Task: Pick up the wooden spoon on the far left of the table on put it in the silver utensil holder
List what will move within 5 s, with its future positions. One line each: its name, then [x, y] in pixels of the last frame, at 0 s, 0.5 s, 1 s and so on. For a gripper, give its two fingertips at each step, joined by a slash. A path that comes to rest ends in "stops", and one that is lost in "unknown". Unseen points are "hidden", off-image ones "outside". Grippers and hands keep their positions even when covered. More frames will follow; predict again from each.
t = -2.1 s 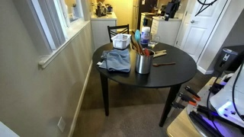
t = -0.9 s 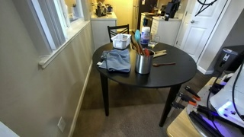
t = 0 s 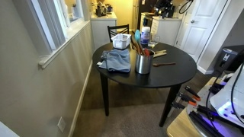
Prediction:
gripper: [163, 18]/[156, 15] [159, 21]/[154, 18] [161, 23]/[157, 22] [161, 23]/[161, 23] [161, 23]/[161, 23] [160, 24]/[160, 24] [155, 33]/[159, 31] [156, 37]/[162, 35] [152, 39]/[157, 39] [152, 44]/[158, 44] [156, 46]/[161, 45]

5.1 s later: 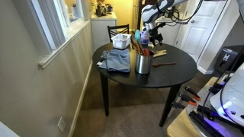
gripper: [155, 46]/[161, 45] [154, 46]/[160, 46] [150, 51]/[156, 53] [152, 55]/[158, 59] [152, 56]/[158, 60] [151, 57]/[158, 61] [154, 53]/[160, 58] [157, 57]/[162, 61] [157, 56]/[161, 61] [155, 54]/[160, 60] [154, 56]/[158, 61]

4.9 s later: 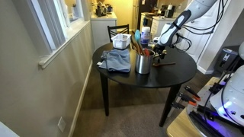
gripper: [154, 56]/[158, 61] [154, 56]/[158, 60] [150, 58]/[155, 62] [150, 56]/[155, 60] [151, 56]/[155, 60] [150, 56]/[155, 60] [150, 57]/[154, 61] [150, 57]/[153, 60] [150, 58]/[151, 59] [150, 57]/[152, 58] [152, 53]/[153, 55]

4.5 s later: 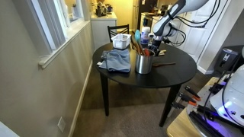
light wooden spoon: [152, 55] [153, 51] [154, 48] [151, 45] [147, 43] [146, 38] [145, 33] [142, 29] [136, 25] [139, 25] [143, 25]
gripper: [150, 56]/[152, 58] [152, 53]/[153, 54] [151, 49]/[152, 50] [148, 45]/[148, 47] [144, 43]/[144, 45] [146, 40]/[146, 41] [149, 35]/[148, 37] [141, 28]/[140, 30] [137, 26]/[136, 28] [139, 26]/[138, 28] [143, 25]/[142, 28]

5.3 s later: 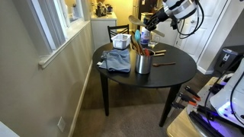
light wooden spoon: [146, 26] [149, 32] [149, 33] [149, 33] [146, 29] [145, 22] [144, 15] [143, 15] [142, 15] [141, 17] [141, 20]
gripper: [146, 26]/[145, 29] [148, 33]/[148, 36] [148, 33]/[148, 36] [148, 33]/[148, 36] [146, 29]/[145, 31] [144, 23]/[143, 25] [144, 13]/[142, 15] [143, 15]/[141, 17] [142, 16]/[140, 18] [140, 16]/[138, 18] [141, 23]/[139, 25]

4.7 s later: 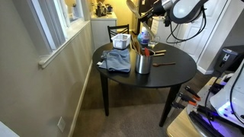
light wooden spoon: [141, 18] [141, 22] [141, 25] [141, 16] [140, 5] [140, 5] [141, 13] [140, 18] [138, 23] [138, 17] [138, 11]
gripper: [140, 19]/[139, 21] [141, 25]/[139, 27] [141, 26]/[139, 28] [140, 23]/[138, 25] outside outside [139, 10]/[137, 11] [138, 26]/[136, 26] [138, 24]/[136, 25] [137, 18]/[135, 19] [137, 12]/[136, 13]

